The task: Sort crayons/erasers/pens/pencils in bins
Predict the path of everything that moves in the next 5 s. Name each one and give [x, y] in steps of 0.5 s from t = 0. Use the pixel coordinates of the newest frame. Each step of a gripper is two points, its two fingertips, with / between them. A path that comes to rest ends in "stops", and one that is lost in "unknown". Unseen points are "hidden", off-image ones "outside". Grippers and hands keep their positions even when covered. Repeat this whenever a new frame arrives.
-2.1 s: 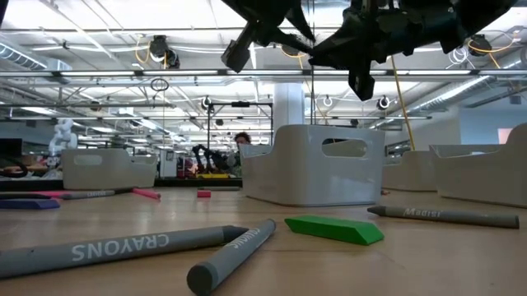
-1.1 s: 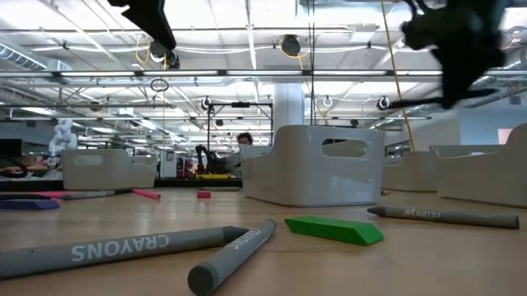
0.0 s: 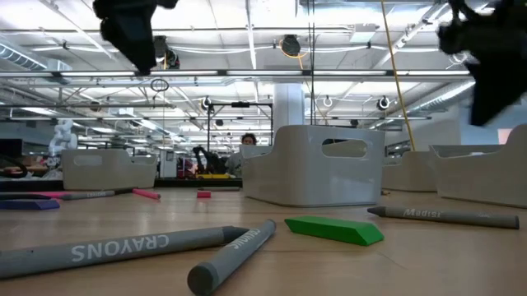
black pen: [120, 191] [120, 191] [120, 191] [120, 191] [130, 178] [184, 103] [241, 38] [249, 21] [263, 13] [266, 12] [282, 17]
gray crayon: [88, 195] [88, 195] [88, 195] [88, 195] [97, 196] [102, 197] stops
robot's left gripper: [149, 75]/[155, 68] [122, 122]/[139, 122] [108, 187]/[131, 189] [104, 196]/[121, 197] [100, 197]/[106, 198] [177, 112]/[180, 110] [241, 49]/[242, 48] [246, 29]/[248, 30] [261, 16]/[263, 18] [264, 17]/[265, 18] [259, 21]/[262, 24]
robot's right gripper: [469, 123]/[474, 123] [388, 61]/[386, 66] [370, 46]/[367, 53] [366, 43]/[362, 50] [380, 30]/[371, 41] [320, 13]/[318, 27] [266, 24]/[275, 35] [255, 13]/[262, 22] outside outside/[269, 2] [265, 6]/[267, 7]

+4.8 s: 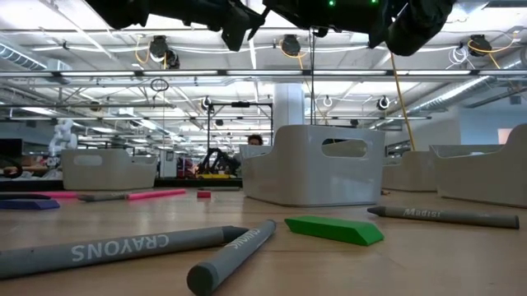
black pen: [265, 12] [306, 25] [414, 58] [489, 90] hidden hidden hidden hidden hidden hidden hidden
black pen: [15, 197] [15, 197] [15, 197] [15, 197] [15, 197] [15, 197] [15, 197] [16, 197] [40, 197] [93, 199] [146, 200]
robot's left gripper: [263, 17]/[265, 19] [228, 33]/[237, 44] [181, 74]/[191, 76] [181, 76]/[188, 73] [89, 118]/[84, 113] outside [6, 194]/outside [8, 204]/[1, 208] [52, 172]/[50, 173] [152, 96]/[152, 96] [202, 142]/[206, 139]
robot's right gripper: [266, 1]/[268, 2] [282, 25]/[284, 25] [397, 63]/[399, 64] outside [501, 165]/[507, 165] [415, 100]/[419, 104] [419, 87]/[421, 92] [420, 86]/[421, 91] [419, 83]/[419, 88] [406, 78]/[405, 85] [405, 72]/[402, 81]

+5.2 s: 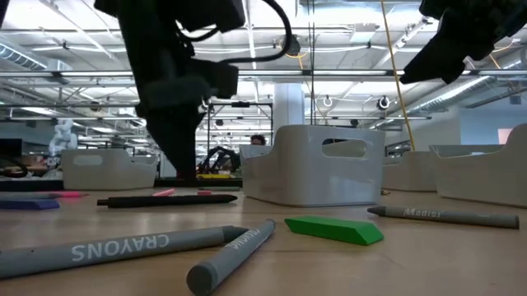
black pen: [167, 201] [157, 197] [147, 193] [232, 64] [287, 26] [292, 13] [317, 2] [327, 11] [330, 7] [333, 16] hidden
robot's left gripper: [192, 175]/[196, 178] [179, 214]/[184, 216] [171, 193]/[172, 193] [246, 59]/[247, 57] [296, 10]/[297, 8] [295, 9]/[294, 12] outside [333, 5]/[332, 10] outside/[333, 1] [309, 4]/[299, 27] [200, 74]/[203, 80]
robot's right gripper: [406, 72]/[402, 80] [406, 72]/[402, 80] [402, 66]/[398, 74] [356, 24]/[353, 33] [321, 5]/[316, 24] outside/[347, 24] outside/[334, 21] outside/[327, 12] outside/[328, 3] [330, 20]/[330, 24] [466, 91]/[468, 93]

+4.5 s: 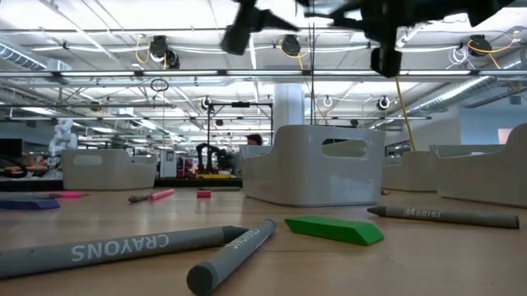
dark-tipped pen: [380, 192] [380, 192] [380, 192] [380, 192] [380, 192] [380, 192] [380, 192] [380, 187] [380, 166] [380, 144] [380, 132]
robot's left gripper: [309, 4]/[299, 27] [200, 74]/[203, 80] [188, 97]/[192, 101] [177, 62]/[182, 57] [177, 72]/[185, 66] [185, 98]/[196, 93] [185, 97]/[196, 92] [186, 94]/[196, 86] [185, 89]/[196, 79] [177, 66]/[185, 51] [177, 64]/[186, 49]
robot's right gripper: [330, 20]/[330, 24] [466, 91]/[468, 93] outside outside [404, 70]/[410, 76] [326, 75]/[335, 83] [374, 158]/[383, 154] [374, 186]/[384, 184] [382, 202]/[387, 202] [387, 175]/[388, 175] [391, 134]/[392, 134]

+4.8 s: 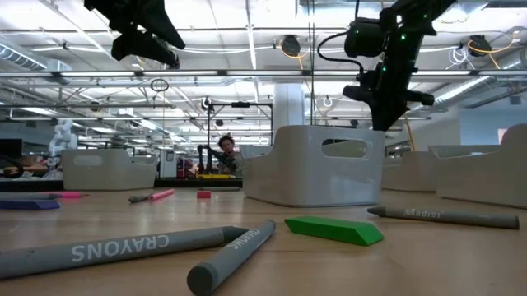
orange pencil: hidden hidden hidden hidden hidden hidden hidden hidden [449, 81] [388, 100] [407, 151]
robot's left gripper: [177, 64]/[185, 49] [185, 54]/[193, 38] [192, 44]/[199, 28] stops
robot's right gripper: [378, 136]/[379, 136] [414, 157]/[415, 157] [415, 159]/[421, 157] [412, 111]/[419, 113] outside outside outside outside [457, 88]/[458, 88] [376, 100]/[377, 100] [402, 151]/[403, 151]

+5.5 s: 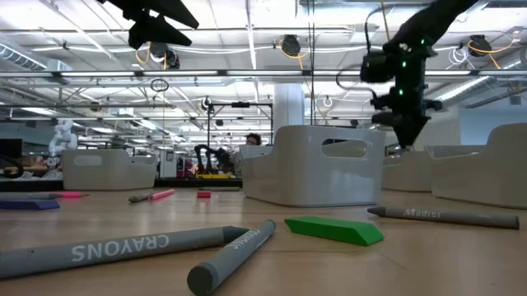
robot's right gripper: [402, 147]/[407, 145] [433, 98]/[438, 102] outside outside outside outside outside outside outside outside outside

